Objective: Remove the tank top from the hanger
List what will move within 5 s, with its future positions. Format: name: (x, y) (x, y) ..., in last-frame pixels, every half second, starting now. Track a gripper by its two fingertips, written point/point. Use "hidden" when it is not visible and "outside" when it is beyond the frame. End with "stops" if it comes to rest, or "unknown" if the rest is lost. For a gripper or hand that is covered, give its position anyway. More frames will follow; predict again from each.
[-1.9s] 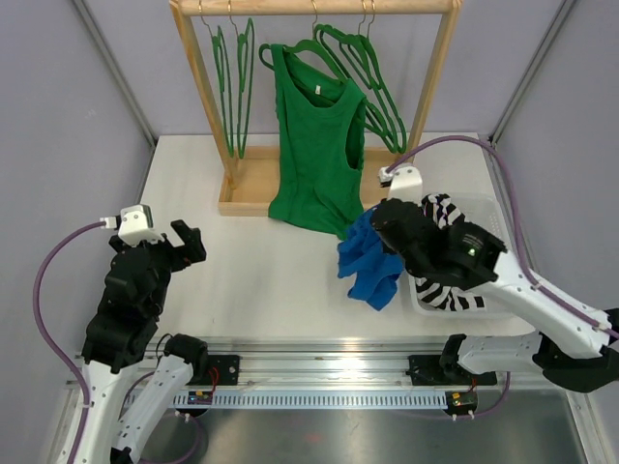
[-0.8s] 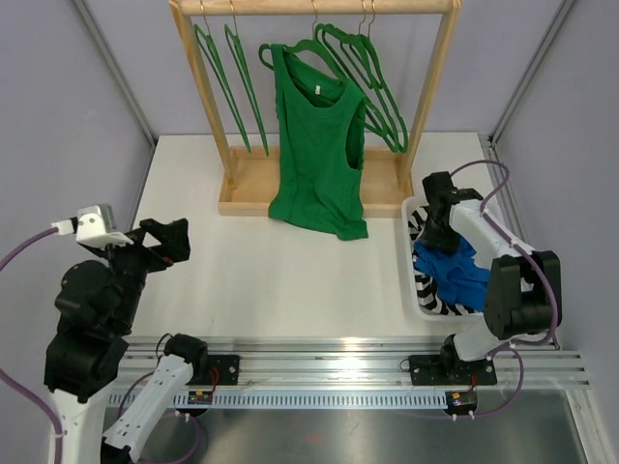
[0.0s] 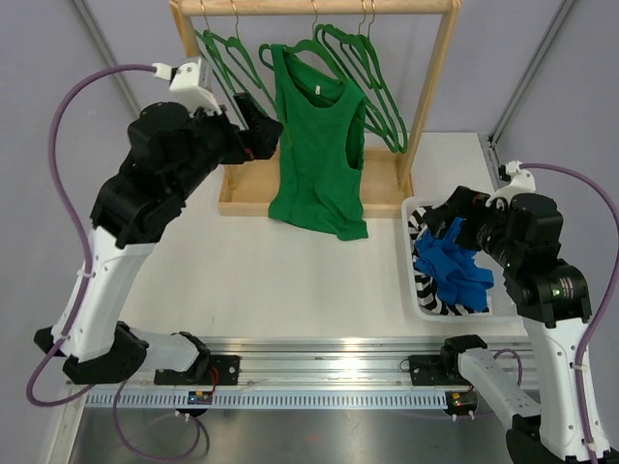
green tank top: (318, 150) (318, 150) (315, 151) (309, 156) (299, 152) stops
green hanger: (321, 82) (321, 82) (313, 84) (296, 86) (286, 85) (284, 85) (285, 85) (285, 85) (284, 85) stops
green hanger: (224, 81) (225, 80) (226, 80) (228, 80) (219, 82) (202, 83) (198, 84) (202, 84) (203, 84) (205, 84) (212, 84)
green hanger: (251, 81) (252, 80) (252, 80) (252, 81) (238, 83) (229, 83) stops
green hanger: (372, 82) (372, 82) (372, 82) (372, 82) (369, 83) (367, 84) (360, 83) stops
robot's left gripper: (239, 127)/(279, 123) (300, 74)/(340, 65) (306, 73)/(328, 67) (284, 72)/(303, 68) (259, 69)/(274, 65) (267, 68)/(276, 67) (272, 73)/(280, 73) (271, 73)/(283, 72) (273, 67)/(286, 67) (280, 67)/(280, 67) (276, 64)/(276, 64)
robot's right gripper: (426, 214)/(460, 221) (403, 252)/(429, 253) (399, 267)/(421, 264) (397, 269)/(418, 265) stops

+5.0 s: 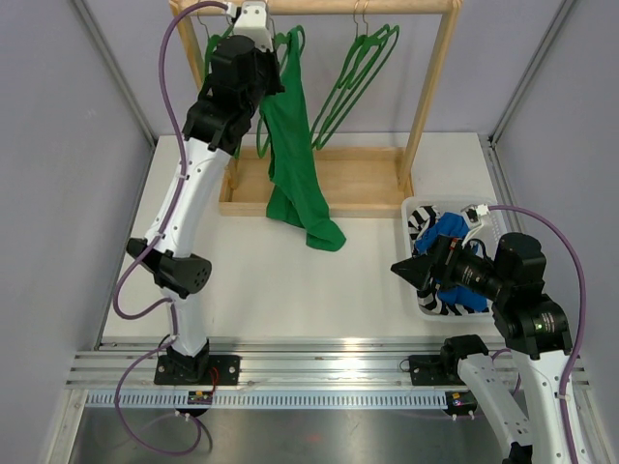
green tank top: (297, 148) (268, 141) (266, 228) (271, 283) (271, 285) (275, 287) (277, 284) (277, 271) (284, 292) (288, 293) (292, 295)
green hanger: (280, 83) (254, 87) (260, 205) (266, 282) (266, 286) (268, 290) (267, 283) (275, 202) (203, 107) (219, 126) (245, 130)
green hanger: (230, 82) (235, 83) (241, 83) (243, 83) (240, 83) (237, 83) (242, 82) (233, 81) stops
robot's left gripper: (274, 63)/(275, 63) (245, 62)/(246, 62) (243, 191)/(243, 191) (260, 278)/(260, 278) (260, 277)/(260, 277) (263, 281)/(264, 281) (257, 280)/(257, 280) (253, 217)/(253, 218) (192, 133)/(193, 133) (208, 142)/(208, 142) (245, 121)/(246, 121)
robot's right gripper: (393, 265)/(414, 263) (395, 263)/(416, 261) (384, 245)/(397, 241) (317, 261)/(338, 258) (300, 254)/(312, 252) (331, 238)/(331, 238) (344, 255)/(344, 255) (310, 287)/(310, 287) (341, 316)/(341, 316) (337, 281)/(352, 275) (336, 285)/(364, 273)

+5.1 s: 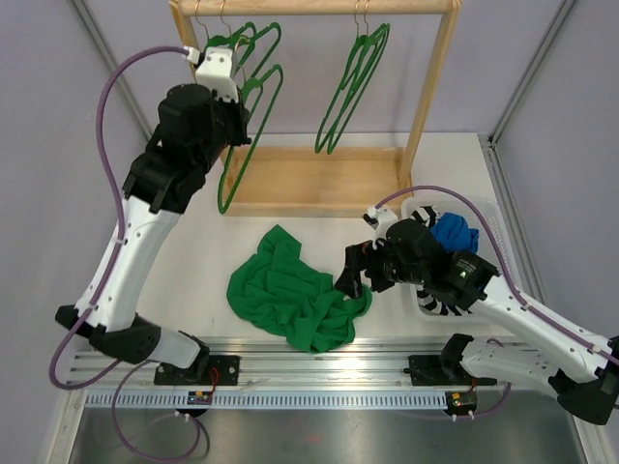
green tank top: (293, 295) (293, 295) (293, 295) (293, 295) (293, 295) (299, 286) (354, 247) (431, 238) (455, 261) (455, 268) (456, 263)
green hanger: (249, 130) (246, 100) (250, 85) (249, 82) (248, 80) (250, 81) stops
robot's left gripper: (245, 112)/(246, 112) (247, 65)/(248, 65) (240, 67)/(252, 68) (194, 82)/(238, 80) (160, 204)/(200, 196) (161, 243)/(199, 235) (162, 243)/(200, 235) (160, 242)/(199, 235) (158, 243)/(197, 235) (132, 248)/(173, 234) (118, 256)/(164, 245)
robot's right gripper: (337, 285)/(365, 273) (344, 293)/(371, 280) (340, 294)/(367, 281) (315, 293)/(341, 276) (285, 314)/(308, 291) (301, 291)/(301, 291) (355, 208)/(355, 208) (480, 183)/(480, 183) (466, 236)/(466, 236) (442, 228)/(477, 238) (455, 213)/(496, 221)

